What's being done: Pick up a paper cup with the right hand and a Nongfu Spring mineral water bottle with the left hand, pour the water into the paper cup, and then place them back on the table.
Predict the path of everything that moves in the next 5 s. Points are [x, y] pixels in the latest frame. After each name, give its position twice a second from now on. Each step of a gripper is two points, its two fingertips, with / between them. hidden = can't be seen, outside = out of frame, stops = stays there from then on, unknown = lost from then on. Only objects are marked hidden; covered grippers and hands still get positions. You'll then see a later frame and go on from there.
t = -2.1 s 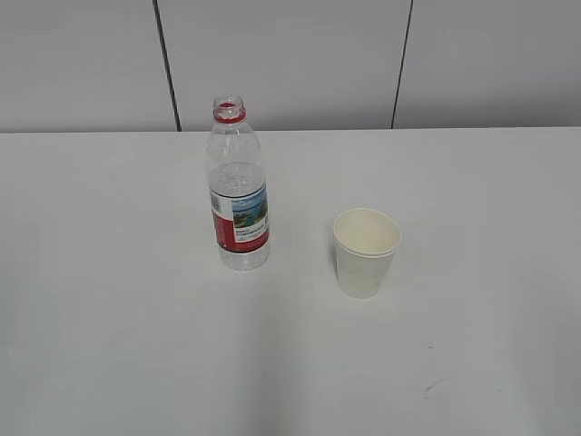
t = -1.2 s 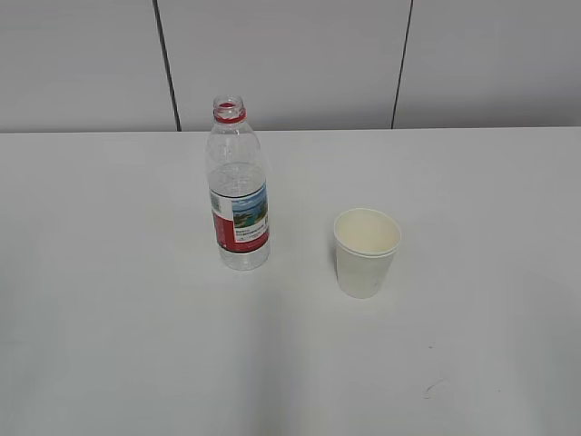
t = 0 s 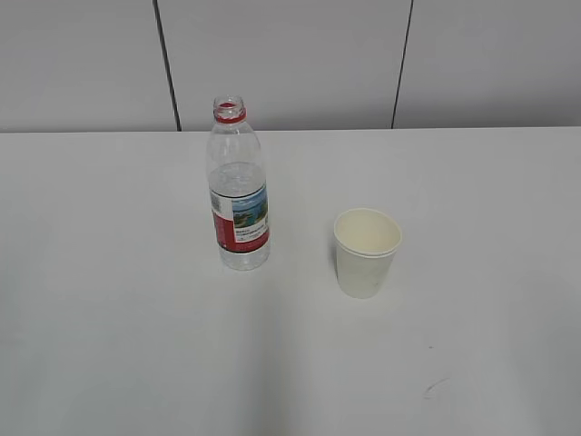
robot's left gripper: outside outside outside outside outside outside outside outside outside outside outside/[2, 189]
robot's right gripper: outside outside outside outside outside outside outside outside [546, 249]/outside [493, 255]/[543, 224] [478, 263]/[525, 233]

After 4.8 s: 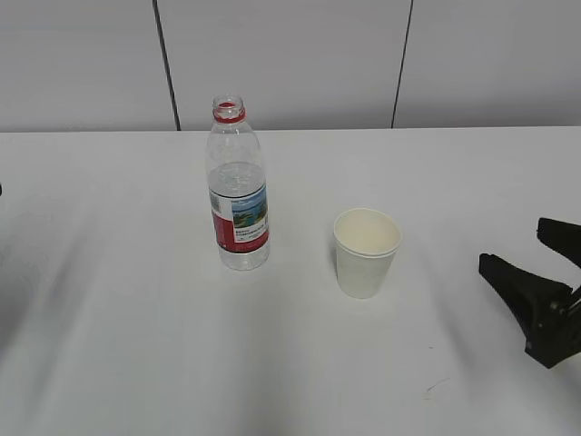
robot's left gripper: outside outside/[41, 196] [1, 199]/[50, 209] [29, 192]/[74, 204] [86, 186]/[125, 206] [114, 196]/[154, 219] [121, 194]/[161, 217] [122, 193]/[161, 216] [124, 190]/[163, 212] [155, 207]/[190, 232] [194, 218]/[225, 240]
robot's right gripper: [487, 261]/[536, 231] [452, 288]/[491, 257] [439, 294]/[475, 266] [434, 302]/[469, 274] [423, 305]/[455, 275] [400, 294]/[430, 262] [359, 291]/[387, 261] [346, 286]/[372, 256] [348, 279]/[369, 256] stops

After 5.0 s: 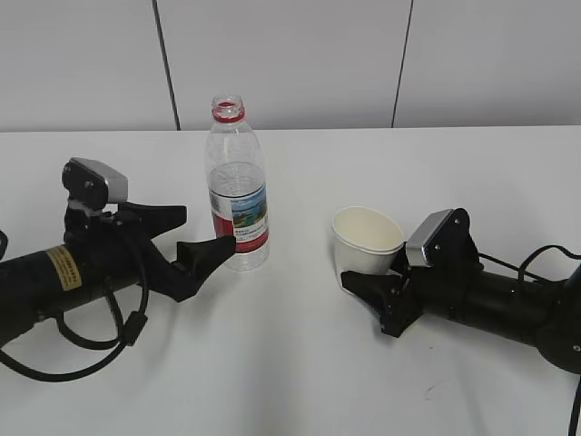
clear water bottle with red label: [238, 186] [238, 186] [238, 186] [235, 183] [233, 172] [232, 159] [231, 146] [240, 130] [241, 116] [236, 111] [231, 118]
white paper cup: [366, 250] [366, 250] [366, 250] [366, 250] [364, 244] [361, 238] [358, 231] [352, 216] [343, 201] [333, 195] [325, 202]
robot's left gripper: [194, 218]/[225, 240] [225, 201]/[258, 223] [227, 220]/[256, 238] [230, 217]/[250, 228] [231, 215]/[248, 226] [216, 186]/[233, 200] [211, 164]/[226, 181] [220, 137]/[232, 157] [217, 113]/[227, 135] [209, 105]/[215, 130] [205, 107]/[207, 132]
robot's right gripper: [349, 277]/[367, 256] [349, 277]/[367, 256] [349, 277]/[367, 256] [349, 277]/[367, 256] [345, 278]/[362, 256] [341, 253]/[359, 231] [339, 262]/[356, 240] [337, 248]/[353, 228] [328, 227]/[342, 209] [321, 218]/[333, 200] [320, 228]/[330, 208]

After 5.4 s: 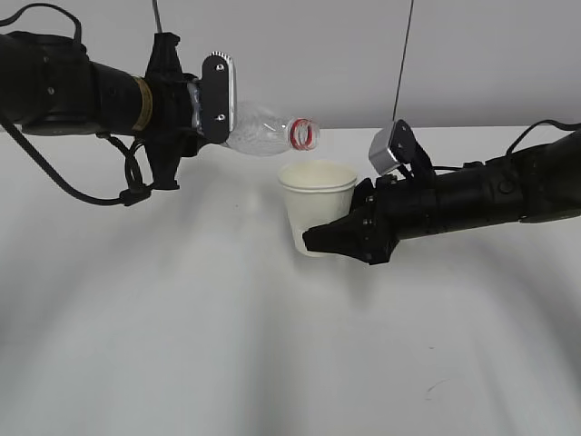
clear water bottle with red label: [227, 124] [226, 128] [224, 132] [223, 135] [223, 138] stops
white paper cup: [319, 208] [316, 216] [313, 224] [312, 228] [313, 227] [313, 230] stops
robot's right gripper: [310, 238]/[319, 218] [312, 243]/[320, 224] [314, 252]/[322, 233] [307, 258]/[315, 238] [307, 257]/[316, 237] [309, 262]/[317, 241] stops

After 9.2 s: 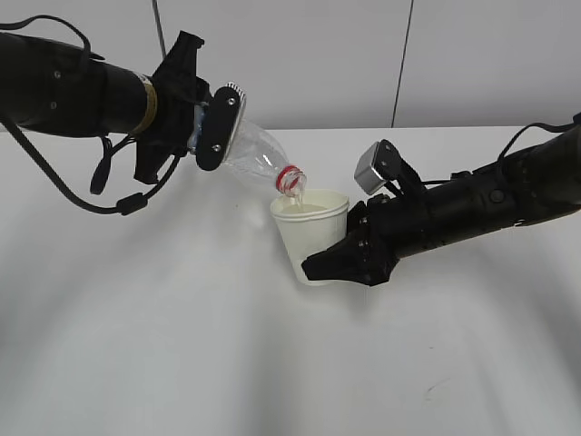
clear water bottle with red label: [222, 142] [228, 136] [235, 131] [226, 102] [212, 64] [194, 79] [199, 112] [219, 145] [229, 162] [230, 169] [232, 172]
white paper cup: [312, 236] [311, 228] [311, 219] [319, 185] [330, 142] [349, 129] [349, 155] [349, 160] [350, 168] [350, 176] [350, 180]
robot's left gripper: [209, 104]/[202, 127] [209, 104]/[202, 127] [211, 104]/[208, 129] [209, 99]/[216, 122] [192, 88]/[208, 105] [191, 115]/[210, 123] [199, 151]/[217, 157] [223, 178]/[239, 186] [227, 194]/[242, 204] [231, 204]/[245, 213] [232, 204]/[246, 214]
robot's right gripper: [310, 267]/[317, 246] [310, 267]/[317, 246] [307, 258]/[314, 235] [307, 224]/[319, 203] [316, 169]/[334, 152] [333, 155]/[355, 141] [333, 180]/[354, 165] [332, 188]/[354, 173] [333, 189]/[355, 176] [333, 198]/[355, 185] [335, 205]/[356, 191]

